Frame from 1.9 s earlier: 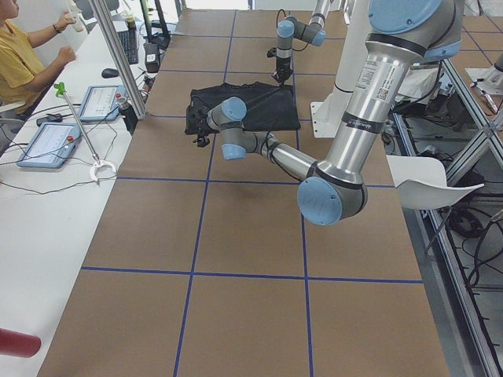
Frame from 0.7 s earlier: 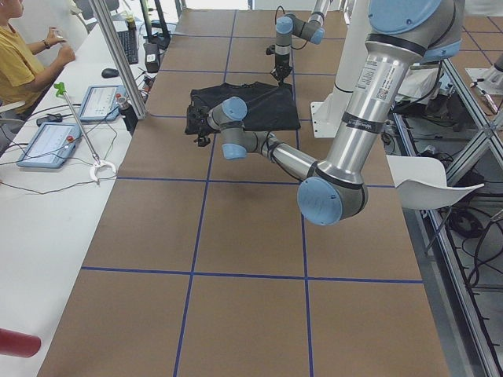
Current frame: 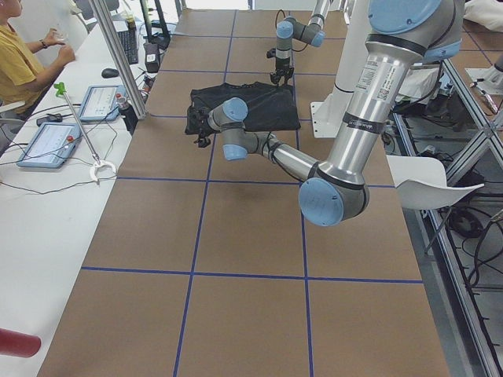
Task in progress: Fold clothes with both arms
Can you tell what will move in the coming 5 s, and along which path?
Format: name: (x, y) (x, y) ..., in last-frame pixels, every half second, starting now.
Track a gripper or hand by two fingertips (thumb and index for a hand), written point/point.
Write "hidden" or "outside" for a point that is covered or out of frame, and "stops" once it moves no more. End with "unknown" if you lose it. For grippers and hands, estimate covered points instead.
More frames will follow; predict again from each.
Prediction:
human hand on the left: (57, 31)/(65, 42) (57, 35)/(64, 44) (56, 31)/(63, 42) (52, 26)/(58, 38) (45, 24)/(50, 34) (39, 21)/(42, 30) (39, 21)/(42, 29) (39, 20)/(42, 28) (49, 16)/(53, 23) (60, 11)/(66, 18) (71, 6)/(78, 13)
robot's left gripper: (196, 141)/(196, 121) (196, 142)/(196, 121) (196, 142)/(196, 121) (222, 124)/(218, 104) (269, 123)/(262, 106) (295, 128)/(287, 113) (299, 129)/(291, 116) (300, 128)/(293, 116) (300, 128)/(293, 117) (299, 127)/(294, 119) (296, 119)/(296, 119)

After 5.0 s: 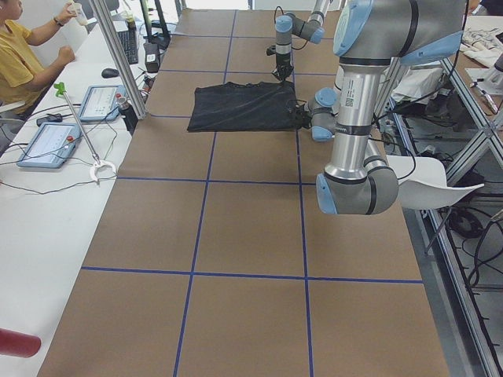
black garment: (244, 107) (237, 107) (230, 107) (223, 108) stops
human hand on the left: (71, 6)/(78, 13) outside outside outside outside outside (86, 57)/(93, 59) outside outside outside outside
human hand on the right: (68, 47)/(73, 53) (68, 47)/(73, 53) (68, 47)/(73, 53) (68, 47)/(73, 53) (68, 48)/(73, 53) (76, 54)/(82, 57) (87, 61)/(93, 62) (93, 66)/(99, 65) (99, 70)/(104, 67) (104, 74)/(109, 69) (104, 74)/(109, 69)
robot's left gripper: (296, 119)/(296, 119) (294, 104)/(294, 103) (259, 92)/(259, 92) (216, 103)/(216, 103) (193, 121)/(188, 111) (185, 116)/(179, 98) (182, 134)/(185, 115) (178, 182)/(192, 165) (188, 223)/(205, 204) (197, 229)/(212, 208) (202, 232)/(218, 212)
robot's right gripper: (283, 85)/(283, 85) (279, 77)/(279, 77) (253, 74)/(253, 74) (221, 80)/(221, 80) (200, 82)/(209, 78) (195, 78)/(207, 73) (202, 61)/(209, 54) (215, 32)/(215, 24) (239, 19)/(237, 11) (248, 15)/(246, 8) (250, 15)/(248, 8)

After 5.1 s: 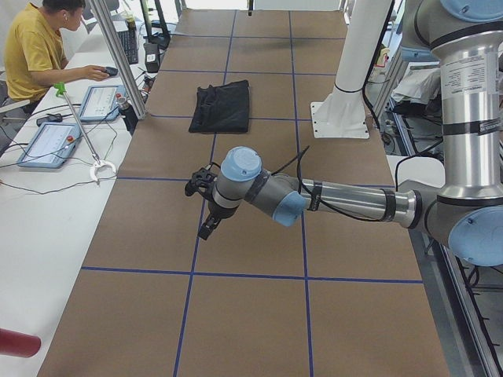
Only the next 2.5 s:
robot's left gripper: (205, 235)/(221, 214) (213, 234)/(228, 212) (219, 241)/(233, 218) (228, 248)/(240, 224) (224, 241)/(234, 215) (217, 236)/(227, 211)

